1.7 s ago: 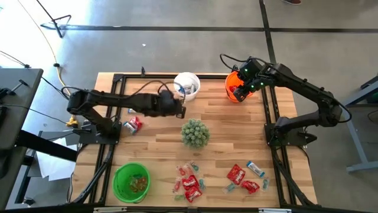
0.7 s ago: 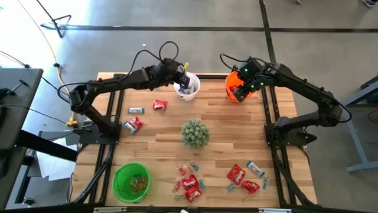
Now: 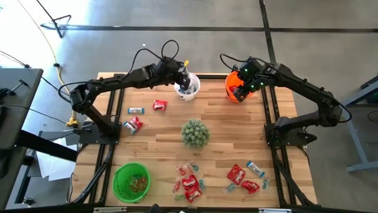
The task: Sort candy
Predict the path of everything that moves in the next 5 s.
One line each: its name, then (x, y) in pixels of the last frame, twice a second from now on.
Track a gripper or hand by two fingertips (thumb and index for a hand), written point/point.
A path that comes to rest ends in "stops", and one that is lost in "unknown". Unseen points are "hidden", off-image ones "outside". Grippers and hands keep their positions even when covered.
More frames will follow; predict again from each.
robot's left gripper: (185, 75)/(185, 75) (185, 75)/(186, 76) (184, 75)/(186, 76) (157, 98)/(160, 100) (135, 103)/(137, 106) (132, 104)/(133, 107) (131, 105)/(133, 109) (133, 107)/(134, 111) (135, 107)/(137, 111) (137, 110)/(137, 110) (139, 107)/(139, 107)

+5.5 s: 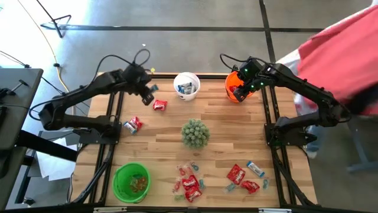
blue and white candy bar: (151, 91) (167, 82) (182, 73) (186, 79) (186, 88) stops
hand on the right: outside outside (339, 56)/(332, 56) (346, 48)/(346, 48) (355, 37)/(364, 39) (336, 39)/(343, 41) (302, 59)/(306, 63) (293, 76)/(295, 80) (294, 84)/(297, 89) (294, 89)/(296, 94) (294, 95)/(295, 99)
robot's left gripper: (151, 91)/(151, 91) (171, 77)/(171, 77) (185, 72)/(186, 72) (186, 70)/(187, 72) (179, 80)/(180, 81) (162, 88)/(163, 90) (136, 106)/(138, 108) (132, 117)/(134, 118) (135, 119)/(138, 120) (144, 121)/(147, 121) (145, 128)/(148, 127)

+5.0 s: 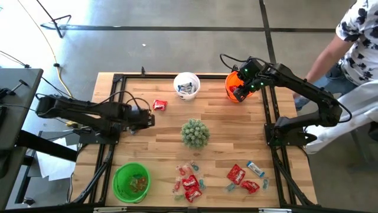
red candy packet: (159, 105) (159, 105) (159, 105) (159, 105) (159, 105) (159, 105) (160, 106) (161, 106) (170, 108) (182, 112) (190, 115)
hand on the right: (294, 95)/(295, 99) (294, 95)/(295, 100) (294, 95)/(295, 100) (294, 95)/(295, 100) (311, 91)/(314, 95) outside outside outside outside outside outside
robot's left gripper: (145, 128)/(148, 127) (143, 125)/(147, 123) (146, 123)/(150, 122) (147, 116)/(151, 115) (153, 108)/(158, 111) (156, 103)/(159, 108) (160, 105)/(162, 111) (161, 107)/(163, 111) (171, 111)/(171, 112) (183, 113)/(183, 113) (189, 116)/(189, 116)

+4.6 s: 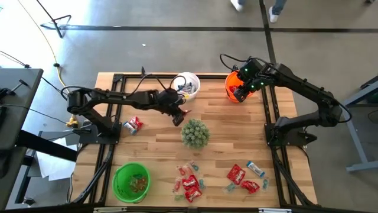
red candy packet: (184, 112) (191, 116) (196, 111) (200, 109) (203, 106) (203, 103) stops
robot's left gripper: (184, 114)/(184, 114) (190, 117)/(190, 117) (195, 112)/(195, 112) (196, 112)/(196, 112) (202, 106)/(202, 106) (204, 103)/(204, 103) (202, 101)/(202, 101) (203, 104)/(203, 104) stops
robot's right gripper: (237, 92)/(241, 89) (237, 91)/(240, 88) (232, 84)/(236, 82) (228, 86)/(232, 84) (214, 96)/(217, 94) (209, 100)/(211, 95) (210, 104)/(210, 98) (208, 104)/(208, 98) (208, 106)/(208, 100) (208, 103)/(208, 102) (210, 101)/(210, 100)

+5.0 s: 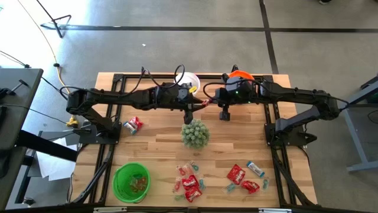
red candy packet: (206, 103) (231, 85) (240, 80) (238, 85) (236, 90) stops
blue and white candy bar: (255, 169) (255, 169) (255, 169) (255, 169) (255, 169) (255, 169) (255, 169) (255, 169) (255, 169) (255, 169) (248, 155)
robot's left gripper: (203, 102)/(204, 106) (202, 97)/(204, 101) (201, 92)/(203, 96) (196, 98)/(198, 102) (167, 121)/(169, 124) (165, 123)/(167, 127) (161, 123)/(162, 127) (161, 123)/(162, 128) (161, 125)/(162, 129) (160, 125)/(160, 129) (155, 122)/(156, 126)
robot's right gripper: (210, 101)/(210, 100) (237, 83)/(237, 83) (247, 75)/(247, 75) (239, 86)/(243, 83) (240, 111)/(242, 106) (250, 136)/(254, 132) (252, 156)/(256, 152) (252, 166)/(257, 163) (252, 169)/(256, 166) (253, 169)/(255, 168) (245, 158)/(245, 158)

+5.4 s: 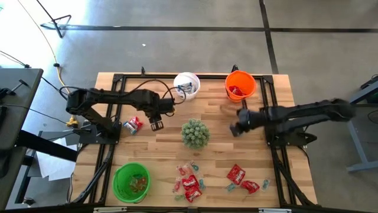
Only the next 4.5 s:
blue and white candy bar: (237, 125) (226, 94) (202, 77) (189, 79) (187, 83) (187, 85) stops
robot's left gripper: (155, 113)/(156, 117) (154, 107)/(156, 111) (154, 99)/(156, 103) (152, 96)/(154, 100) (151, 96)/(154, 99) (151, 96)/(154, 99) (151, 96)/(154, 99) (151, 96)/(154, 99) (152, 98)/(154, 102) (150, 99)/(152, 103)
robot's right gripper: (232, 130)/(233, 130) (222, 91)/(222, 91) (200, 76)/(200, 76) (185, 80)/(185, 80) (183, 82)/(186, 79) (191, 87)/(194, 84) (220, 107)/(224, 102) (235, 142)/(240, 136) (247, 164)/(253, 158) (251, 185)/(256, 177)

